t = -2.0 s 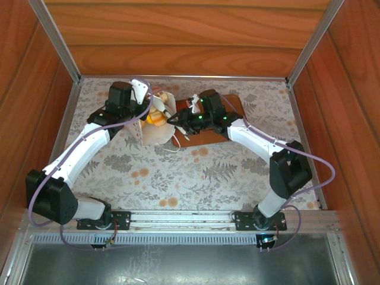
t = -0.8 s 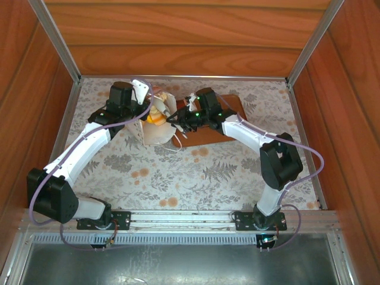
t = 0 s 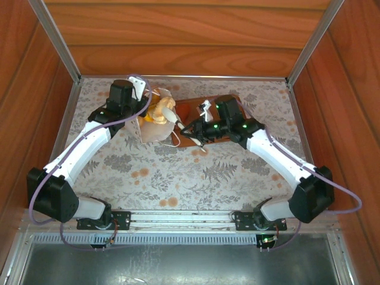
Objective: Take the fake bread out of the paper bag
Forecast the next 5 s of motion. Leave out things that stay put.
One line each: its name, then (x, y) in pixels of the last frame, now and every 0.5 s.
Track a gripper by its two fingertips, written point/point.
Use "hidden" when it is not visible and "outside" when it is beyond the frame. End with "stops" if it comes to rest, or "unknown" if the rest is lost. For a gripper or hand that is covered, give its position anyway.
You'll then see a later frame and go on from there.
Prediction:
white tongs: (183, 129) (204, 134) (222, 126) (224, 121) (223, 121) (214, 120) (218, 115) (218, 116) (219, 117) (225, 116) (233, 113)
pale twisted bread loaf: (163, 110) (186, 113) (212, 109) hidden hidden hidden (216, 109) (215, 109) (215, 109) (219, 107) (229, 105)
robot's right gripper: (181, 134)/(185, 136) (205, 142)/(210, 143) (221, 131)/(228, 131) (224, 125)/(232, 123) (224, 127)/(232, 123) (215, 128)/(225, 123) (214, 122)/(226, 119) (217, 121)/(229, 121) (217, 124)/(227, 124) (223, 121)/(231, 121) (232, 120)/(240, 119)

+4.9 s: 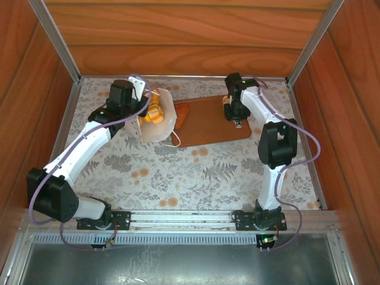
white tongs: (233, 113) (236, 113) (237, 113) (242, 111) (217, 119) (188, 128) (173, 125) (171, 123) stops
robot's right gripper: (231, 120)/(239, 120) (236, 118)/(245, 118) (235, 119)/(246, 119) (239, 117)/(250, 117) (218, 122)/(228, 123) (184, 137)/(193, 134) (173, 131)/(182, 128) (171, 129)/(180, 126) (171, 128)/(179, 124) (169, 129)/(178, 126) (171, 127)/(175, 125)

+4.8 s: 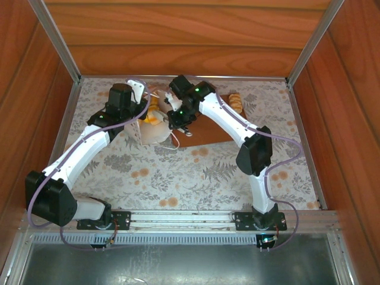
white tongs: (170, 123) (173, 121) (185, 122) (210, 125) (235, 129) (244, 130) (242, 129) (239, 127) (237, 125) (234, 123) (220, 125)
round striped bun: (154, 116) (154, 112) (166, 111) (197, 113) (227, 116) (240, 119) (240, 122) hidden hidden hidden (240, 128)
robot's right gripper: (170, 128)/(175, 127) (170, 124)/(175, 123) (181, 130)/(186, 128) (207, 135)/(212, 133) (237, 138)/(243, 137) (244, 137)/(250, 137) (241, 137)/(247, 136) (240, 136)/(246, 135) (238, 138)/(247, 136) (236, 134)/(246, 132) (221, 126)/(230, 126)

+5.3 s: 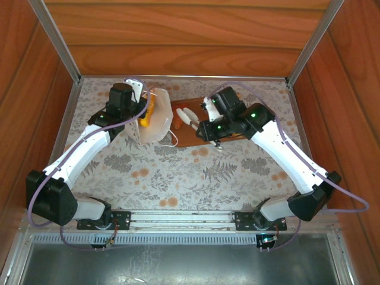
white tongs: (200, 128) (172, 138) (161, 134) (159, 131) (158, 130) (167, 132) (185, 128) (202, 124) (220, 119) (227, 114) (229, 116)
small yellow croissant: (144, 119) (144, 119) (144, 119) (144, 119) (145, 117) (151, 117) (165, 107) (182, 98) (208, 94) (220, 94) (221, 97)
robot's right gripper: (198, 134)/(206, 133) (170, 144)/(177, 141) (159, 140)/(168, 137) (157, 139)/(166, 136) (158, 136)/(166, 134) (165, 136)/(171, 135) (178, 133)/(182, 134) (200, 129)/(204, 130) (216, 124)/(220, 126) (222, 114)/(224, 117) (224, 113)/(225, 117)

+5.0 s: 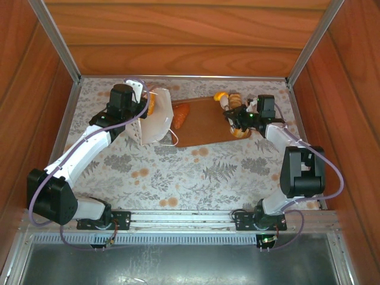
white tongs: (229, 116) (229, 116) (230, 118) (229, 121) (229, 122) (228, 123) (228, 124) (229, 123) (202, 122) (175, 125) (167, 125)
small yellow croissant: (221, 97) (222, 98) (223, 99) (224, 102) (223, 103) stops
robot's right gripper: (224, 113)/(225, 117) (225, 114)/(226, 117) (225, 115)/(227, 120) (225, 120)/(227, 126) (224, 121)/(226, 128) (221, 121)/(224, 128) (223, 124)/(225, 132) (224, 125)/(228, 132) (198, 126)/(203, 130) (172, 131)/(177, 134) (161, 129)/(167, 132)

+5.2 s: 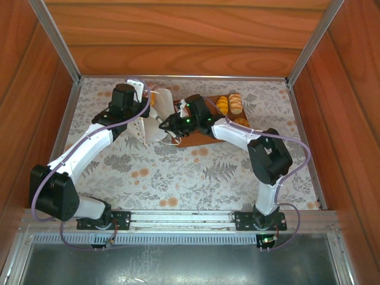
white tongs: (163, 125) (161, 118) (160, 117) (159, 117) (159, 117) (159, 117) (163, 120) (169, 123) (181, 127) (198, 131) (213, 129)
large golden croissant: (147, 105) (147, 105) (147, 104) (147, 104) (147, 103) (147, 103) (147, 103) (149, 104) (159, 108) (177, 109) (195, 104)
robot's right gripper: (159, 127)/(165, 131) (156, 119)/(161, 123) (154, 116)/(160, 120) (154, 116)/(159, 121) (152, 118)/(157, 123) (152, 118)/(156, 122) (156, 121)/(159, 124) (166, 128)/(169, 130) (177, 132)/(180, 134) (195, 136)/(199, 138) (217, 138)/(221, 141)

